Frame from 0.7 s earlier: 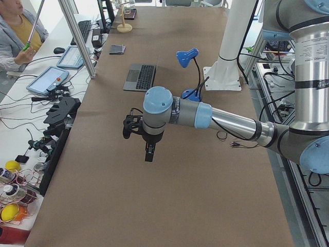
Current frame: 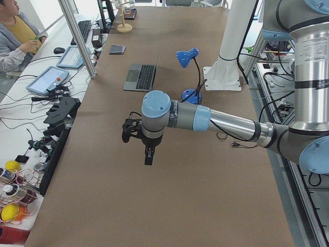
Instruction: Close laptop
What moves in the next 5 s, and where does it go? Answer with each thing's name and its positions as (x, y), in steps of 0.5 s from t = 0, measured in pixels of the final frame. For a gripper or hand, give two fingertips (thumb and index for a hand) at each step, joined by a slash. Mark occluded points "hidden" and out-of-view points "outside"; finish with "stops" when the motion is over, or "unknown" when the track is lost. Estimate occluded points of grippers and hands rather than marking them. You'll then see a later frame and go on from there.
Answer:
left gripper: (148, 165)/(148, 164) (149, 164)/(149, 162) (150, 156)/(150, 154) (153, 133)/(154, 131) (156, 110)/(158, 108) (161, 92)/(163, 91) (166, 81)/(169, 80) (166, 76)/(169, 74) (164, 73)/(167, 70) (159, 71)/(162, 70) (155, 70)/(158, 69)
right gripper: outside outside outside outside outside (172, 23)/(172, 23) (176, 29)/(177, 29) (174, 35)/(176, 34) (170, 40)/(172, 40) (165, 42)/(166, 41) (159, 43)/(161, 43)
hand on the left: (35, 41)/(38, 42) (47, 42)/(51, 42) (56, 43)/(61, 43) (57, 44)/(63, 45) (59, 45)/(64, 46) stops
hand on the right: (42, 40)/(45, 39) (54, 25)/(57, 24) (64, 16)/(68, 14) (70, 18)/(74, 17) (75, 20)/(81, 19) (79, 21)/(85, 21) (79, 21)/(85, 21) (80, 21)/(87, 20) (82, 21)/(89, 19) (82, 22)/(89, 21) (82, 24)/(88, 23)

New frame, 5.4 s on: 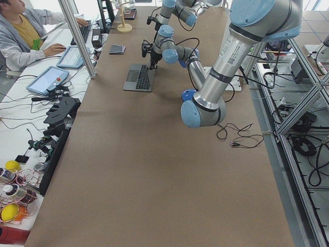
left gripper: (151, 69)/(155, 68) (140, 75)/(144, 74) (132, 79)/(135, 78) (131, 80)/(134, 80) (134, 92)/(136, 92) (139, 112)/(140, 111) (145, 134)/(145, 133) (151, 161)/(151, 160) (155, 180)/(155, 178) stops
right gripper: (154, 45)/(156, 44) (146, 49)/(147, 48) (139, 52)/(141, 52) (136, 54)/(138, 53) (140, 43)/(141, 43) (148, 24)/(149, 24) (153, 10)/(154, 10) outside outside outside outside
hand on the left: (60, 45)/(65, 47) (60, 45)/(65, 47) (60, 45)/(65, 47) (60, 45)/(65, 47) (53, 46)/(58, 48) (42, 47)/(46, 49) (32, 44)/(35, 45) (25, 29)/(28, 29) (19, 17)/(23, 15) (20, 13)/(24, 11) (27, 24)/(32, 24)
hand on the right: (82, 26)/(88, 25) (82, 25)/(88, 25) (76, 25)/(82, 25) (57, 26)/(62, 24) (49, 29)/(53, 27) (47, 34)/(52, 32) (46, 37)/(51, 36) outside outside outside outside

